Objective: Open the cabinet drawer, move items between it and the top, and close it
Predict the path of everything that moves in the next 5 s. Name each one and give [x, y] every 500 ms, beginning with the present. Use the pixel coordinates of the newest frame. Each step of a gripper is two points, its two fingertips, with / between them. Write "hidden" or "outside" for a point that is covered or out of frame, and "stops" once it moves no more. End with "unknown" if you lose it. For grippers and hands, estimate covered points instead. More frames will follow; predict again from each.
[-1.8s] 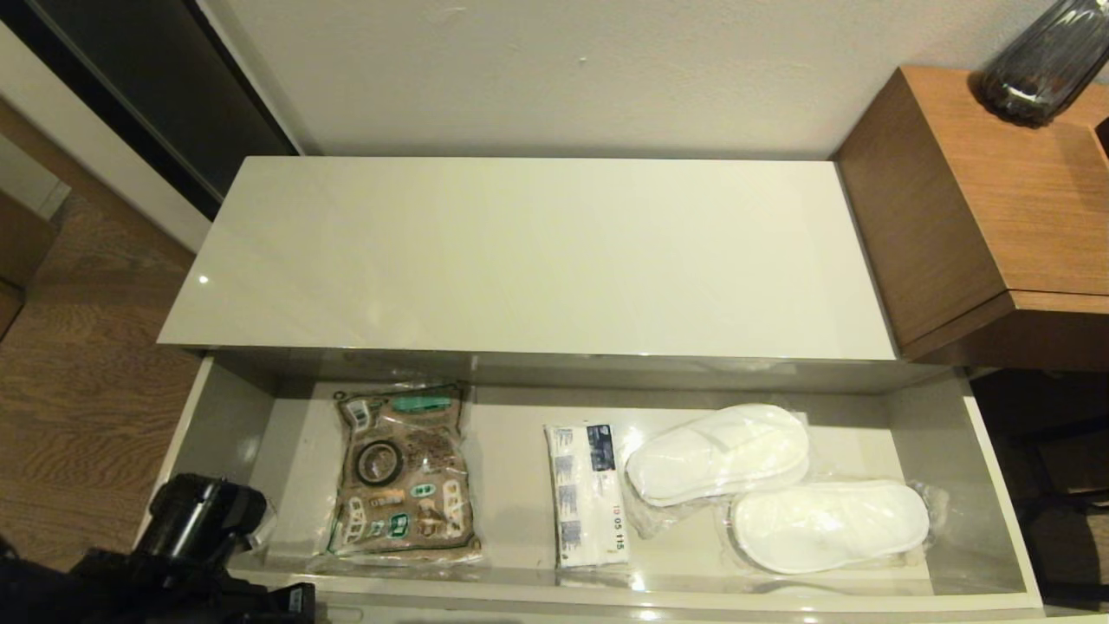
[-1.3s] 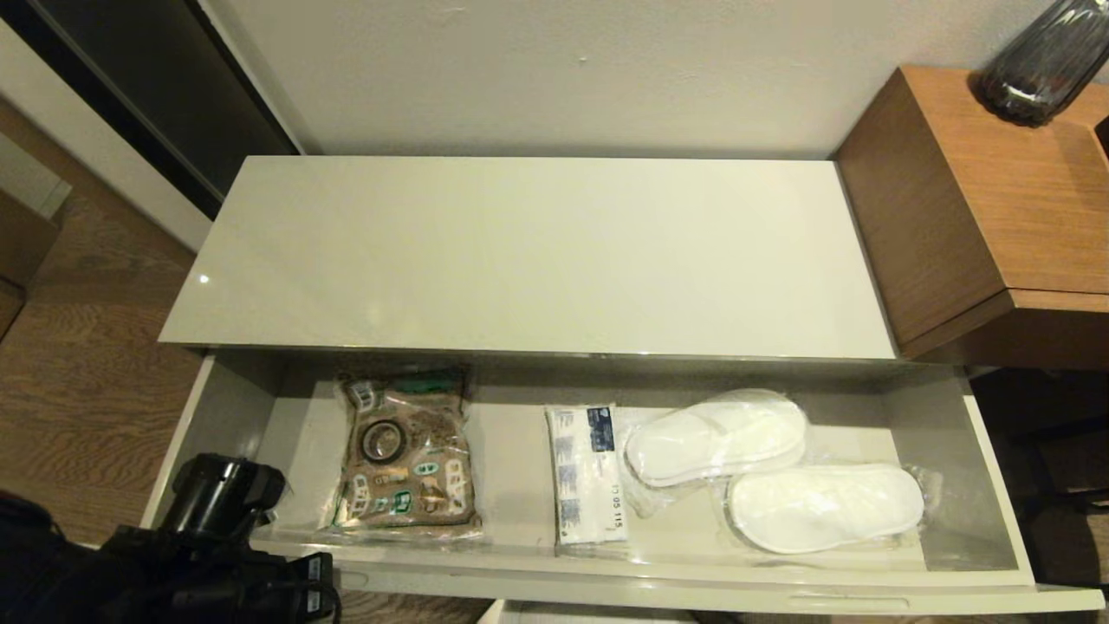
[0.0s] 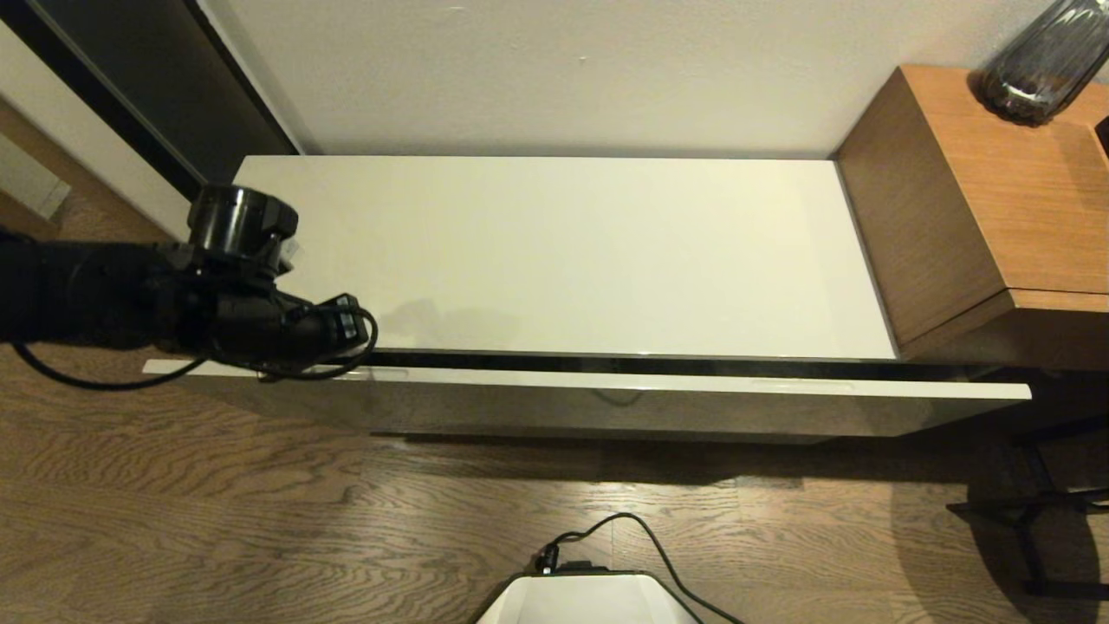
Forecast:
robot's left gripper: [361, 352]/[364, 351] [303, 301]/[306, 300] outside outside outside outside outside outside outside stops

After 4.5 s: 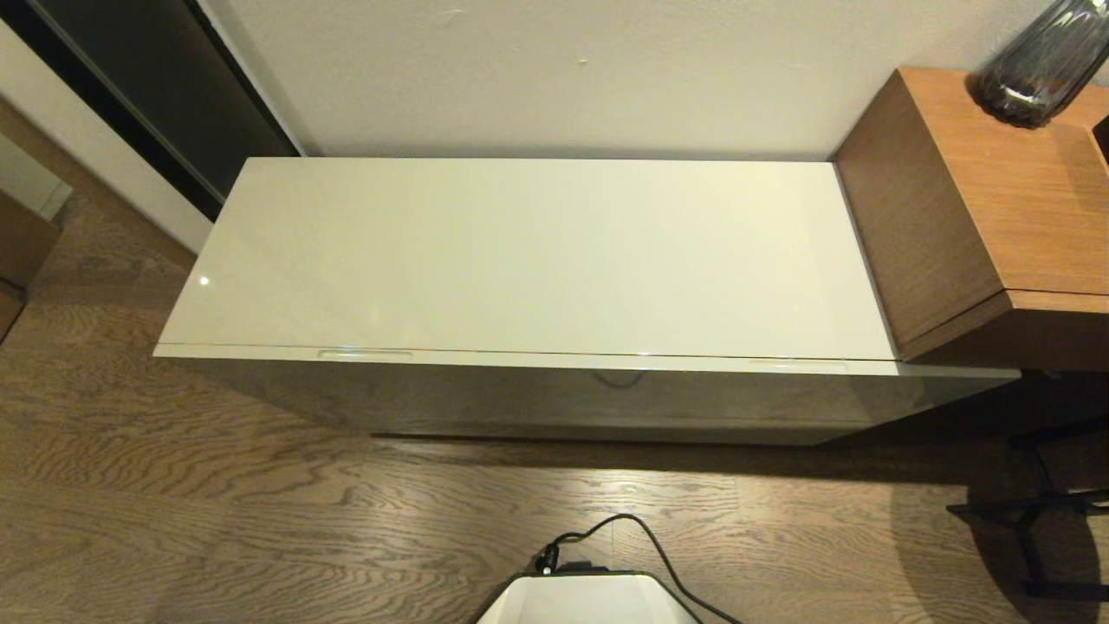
robot's right gripper: outside outside outside outside outside [1005, 444]/[1007, 444] [885, 389]/[888, 389] [833, 389]/[836, 390] [802, 409]/[804, 409] [794, 400]/[797, 400] [785, 396]/[787, 397]

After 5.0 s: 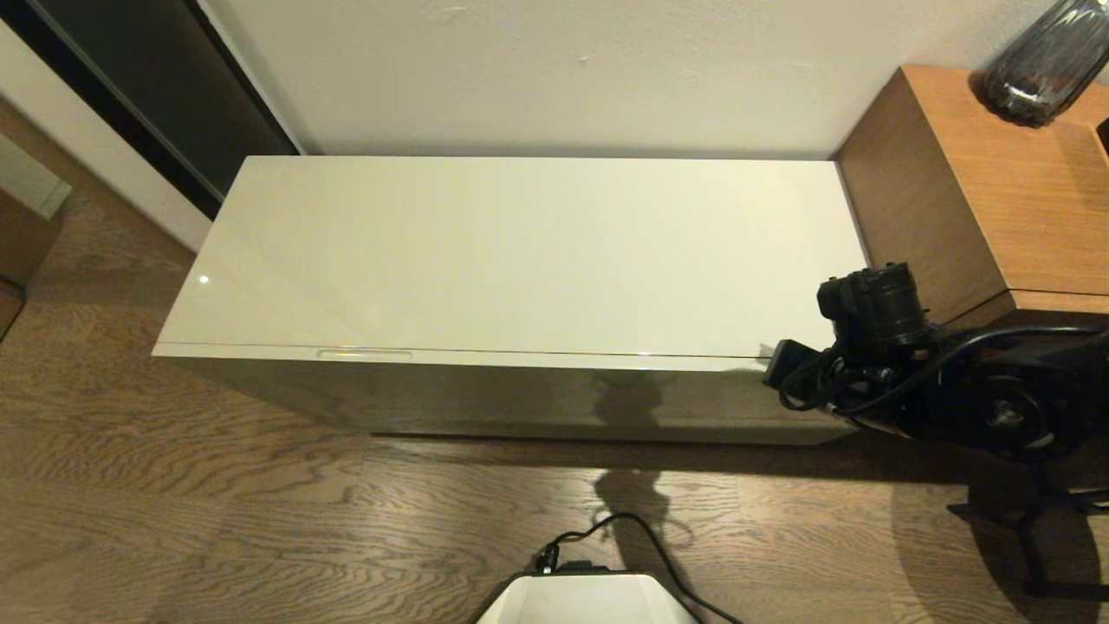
white cabinet drawer: [589, 380] [589, 380] [589, 380] [587, 391] [585, 402] [584, 413] [586, 426] [586, 429] [586, 431] [586, 460] [586, 491]
wrapped white slippers: hidden hidden hidden hidden hidden [697, 367] [707, 380] [708, 384] [709, 386] [713, 419] [717, 458]
robot's right gripper: [785, 396]/[787, 397] [777, 383]/[779, 384] [774, 390]/[776, 391] [777, 402]/[779, 403] [776, 431]/[778, 432] [786, 478]/[789, 479] [796, 440]/[798, 442] [806, 456]/[808, 458] [816, 495]/[818, 497] [859, 560]/[862, 562] [916, 550]/[919, 551]

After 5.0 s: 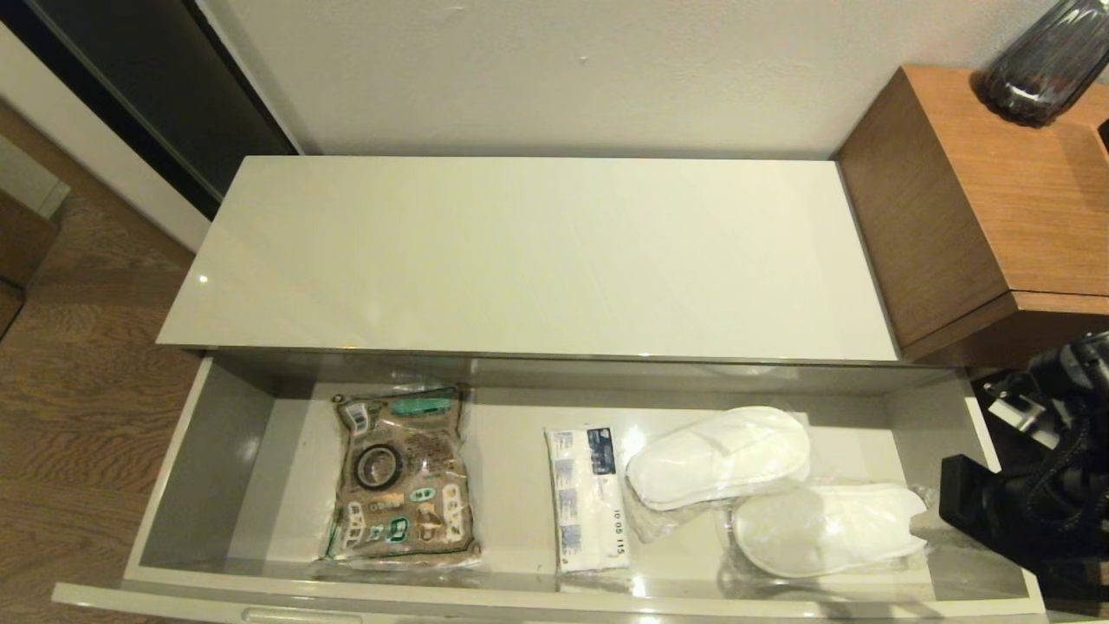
robot's right gripper: [916, 550]/[919, 551] [924, 513]/[927, 515] [842, 478]/[844, 478] [893, 528]/[895, 527] [865, 515]/[867, 514] [861, 547]/[862, 545] [820, 499]/[821, 497] [773, 484]/[773, 481] [740, 492]/[739, 489] [730, 523]/[718, 485] [723, 526]/[712, 464]

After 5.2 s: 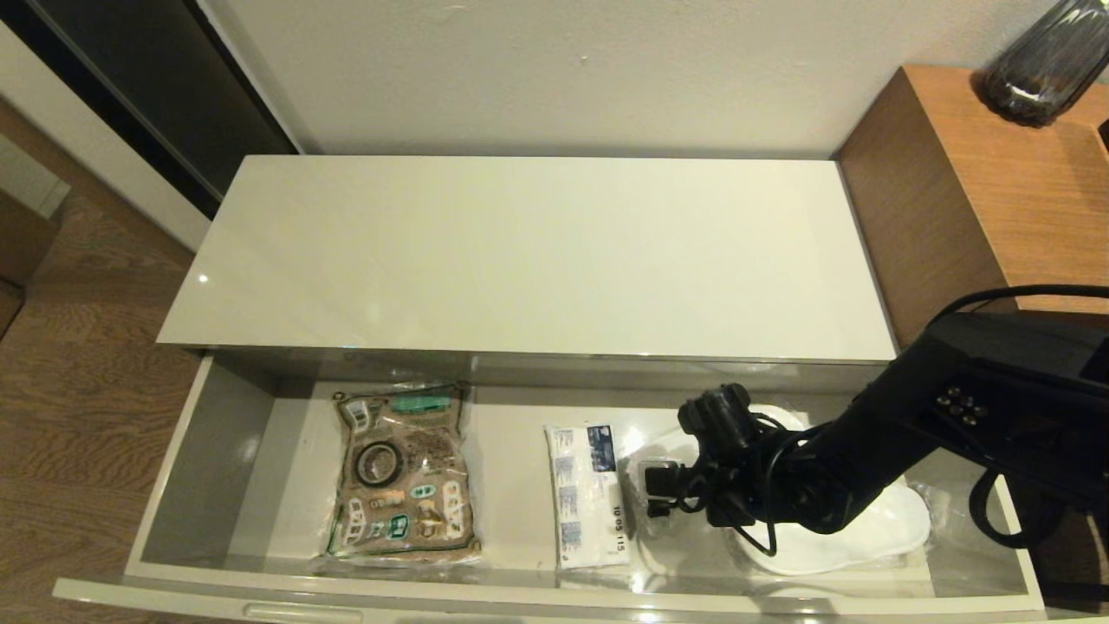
wrapped white slippers: [717, 456] [717, 456] [716, 454] [714, 449] [717, 449] [731, 453] [745, 448] [756, 447] [740, 456] [702, 469] [690, 473]
robot's right gripper: [712, 520]/[703, 455] [700, 507]/[683, 441] [699, 513]/[681, 445] [686, 494]/[677, 441] [694, 485]/[694, 481] [709, 488]/[709, 486] [722, 482]/[722, 480] [733, 484]/[733, 482] [752, 493]/[751, 491] [769, 492]/[769, 490] [761, 507]/[761, 505]

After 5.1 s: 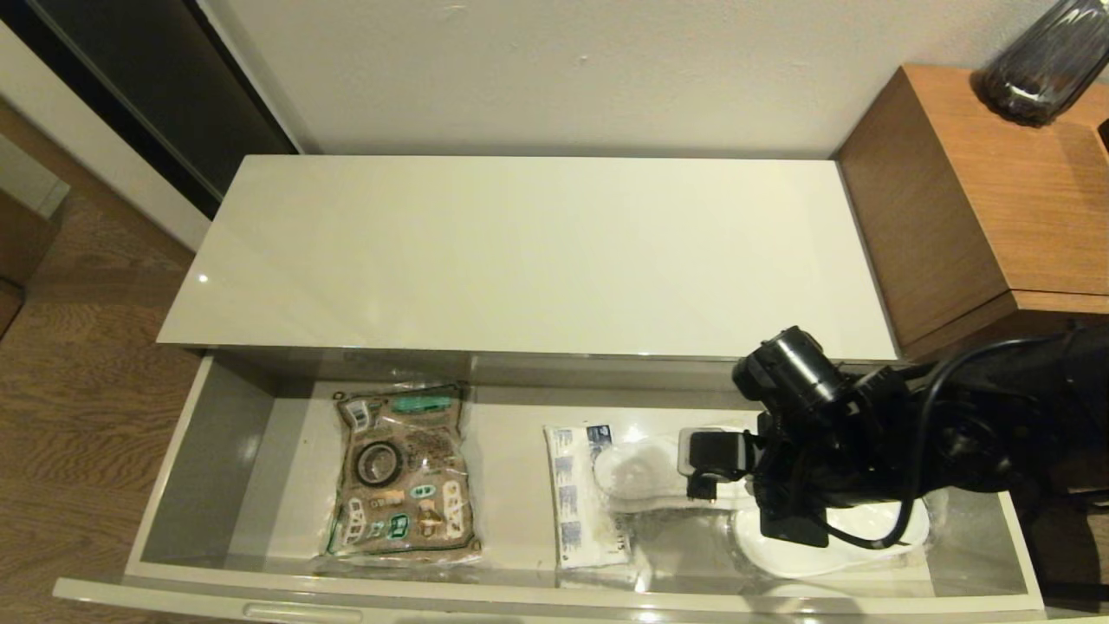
robot's right gripper: [751, 506]/[751, 503] [684, 506]/[684, 492] [673, 532]/[672, 478] [655, 523]/[658, 460] [658, 525]/[660, 477] [673, 502]/[673, 498] [687, 494]/[687, 492] [697, 487]/[697, 485] [696, 508]/[700, 473] [671, 506]/[682, 447] [681, 529]/[690, 460]

